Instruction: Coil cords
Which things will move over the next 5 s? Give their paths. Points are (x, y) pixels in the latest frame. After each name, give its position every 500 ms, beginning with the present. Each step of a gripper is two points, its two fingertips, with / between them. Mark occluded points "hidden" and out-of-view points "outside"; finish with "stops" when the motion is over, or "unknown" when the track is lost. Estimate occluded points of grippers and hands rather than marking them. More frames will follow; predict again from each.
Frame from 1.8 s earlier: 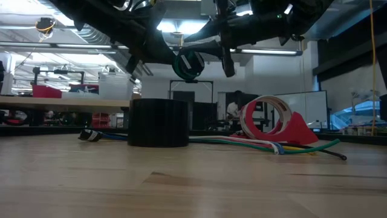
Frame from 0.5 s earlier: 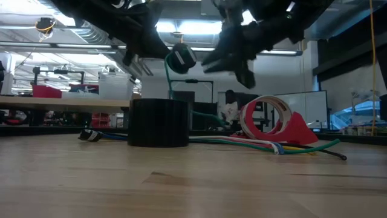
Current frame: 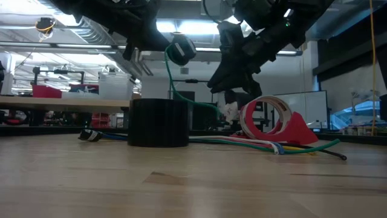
green cord with black spool: (183, 62) (183, 53) (179, 50) (178, 50) (177, 50) (178, 50) (178, 50) (178, 50) (178, 52) (177, 54) (172, 60)
robot's left gripper: (172, 50)/(172, 50) (174, 43)/(174, 43) (170, 38)/(170, 38) (169, 39)/(169, 39) (169, 38)/(169, 38) (169, 38)/(169, 38) (169, 38)/(169, 38) (169, 39)/(169, 39) (167, 43)/(167, 43) (166, 45)/(166, 45) (160, 55)/(160, 55)
robot's right gripper: (210, 88)/(213, 93) (215, 94)/(218, 99) (220, 101)/(223, 105) (212, 90)/(215, 95) (205, 91)/(209, 97) (197, 94)/(200, 100) (197, 100)/(199, 104) (199, 103)/(200, 103) (209, 93)/(210, 94) (207, 85)/(207, 85) (208, 87)/(208, 88)

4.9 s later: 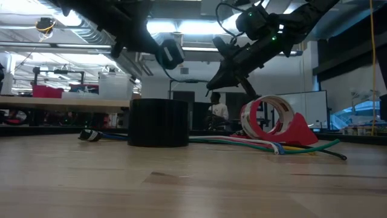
green cord with black spool: (173, 59) (169, 64) (164, 70) (167, 77) (174, 81) (184, 68) (187, 60) (191, 53) (194, 50) (192, 51) (190, 51)
robot's left gripper: (162, 52)/(162, 52) (155, 63)/(155, 63) (152, 66)/(152, 66) (151, 76)/(151, 76) (163, 81)/(163, 81) (175, 69)/(175, 69) (181, 59)/(181, 59) (184, 52)/(184, 52) (185, 49)/(185, 49) (183, 50)/(183, 50) (179, 47)/(179, 47)
robot's right gripper: (208, 88)/(209, 88) (208, 87)/(208, 87) (208, 85)/(208, 85) (197, 65)/(197, 65) (189, 51)/(189, 51) (184, 41)/(184, 41) (181, 45)/(181, 46) (179, 63)/(179, 63) (185, 75)/(185, 75) (188, 80)/(188, 80) (191, 84)/(191, 84)

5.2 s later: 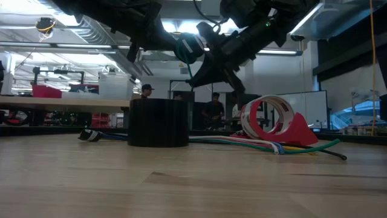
green cord with black spool: (189, 51) (186, 57) (184, 61) (180, 67) (176, 72) (171, 77) (169, 80) (168, 80) (169, 80) (177, 75) (182, 73)
robot's left gripper: (179, 47)/(179, 47) (175, 55)/(175, 55) (175, 56)/(175, 56) (169, 67)/(169, 67) (162, 75)/(162, 75) (158, 80)/(158, 80) (159, 79)/(159, 79) (155, 83)/(155, 83) (157, 81)/(157, 81) (166, 78)/(166, 78) (171, 74)/(171, 74)
robot's right gripper: (193, 86)/(193, 87) (195, 90)/(196, 90) (196, 90)/(196, 90) (196, 90)/(196, 90) (194, 88)/(194, 88) (193, 87)/(193, 87) (186, 76)/(186, 77) (189, 81)/(189, 81) (182, 68)/(182, 68) (177, 57)/(177, 58) (177, 56)/(177, 57)

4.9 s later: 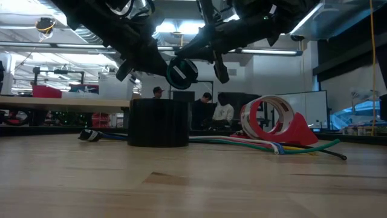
green cord with black spool: (181, 73) (185, 70) (186, 68) (187, 75) (179, 73) (176, 71) (178, 67) (180, 64) (181, 61) (170, 31) (161, 6)
robot's left gripper: (171, 74)/(171, 74) (174, 70)/(174, 70) (175, 67)/(175, 67) (175, 67)/(175, 67) (166, 63)/(166, 63) (162, 61)/(162, 61) (165, 57)/(165, 57) (168, 53)/(168, 53) (169, 51)/(169, 51) (161, 24)/(161, 24) outside
robot's right gripper: (177, 56)/(177, 57) (176, 53)/(178, 60) (176, 53)/(178, 60) (176, 53)/(178, 61) (194, 51)/(196, 58) (221, 90)/(224, 95) (228, 95)/(232, 100) (223, 90)/(226, 96) (202, 73)/(205, 79) (195, 42)/(196, 50) (188, 11)/(187, 19)

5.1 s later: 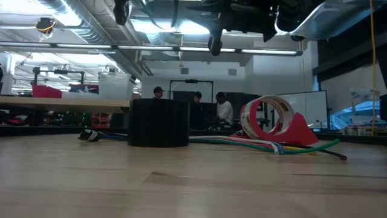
green cord with black spool: (160, 2) (148, 2) (147, 1) (153, 1) (153, 1) (157, 1) (164, 7) (174, 29) (186, 71) (192, 75) (198, 79)
robot's left gripper: outside outside outside outside outside outside outside (163, 16)/(163, 9) (174, 54)/(175, 49) (187, 58)/(188, 53) (203, 49)/(203, 43)
robot's right gripper: (188, 8)/(187, 17) outside outside outside outside outside outside (194, 36)/(194, 36) (208, 47)/(208, 47) (224, 58)/(224, 58) (223, 56)/(223, 57)

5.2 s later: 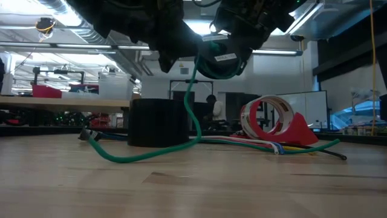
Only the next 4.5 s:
green cord with black spool: (201, 81) (201, 81) (196, 79) (194, 68) (188, 44) (177, 23) (144, 9) (143, 10) (154, 11) (145, 9)
robot's left gripper: (205, 51)/(205, 45) (205, 52)/(205, 46) (206, 52)/(206, 51) (208, 49)/(208, 49) (200, 31)/(200, 31) outside outside outside outside outside
robot's right gripper: (223, 56)/(223, 56) (222, 55)/(222, 56) (218, 52)/(218, 53) (207, 38)/(206, 42) (216, 12)/(215, 16) (216, 35)/(216, 38) (215, 30)/(215, 34) (203, 11)/(202, 15) outside outside

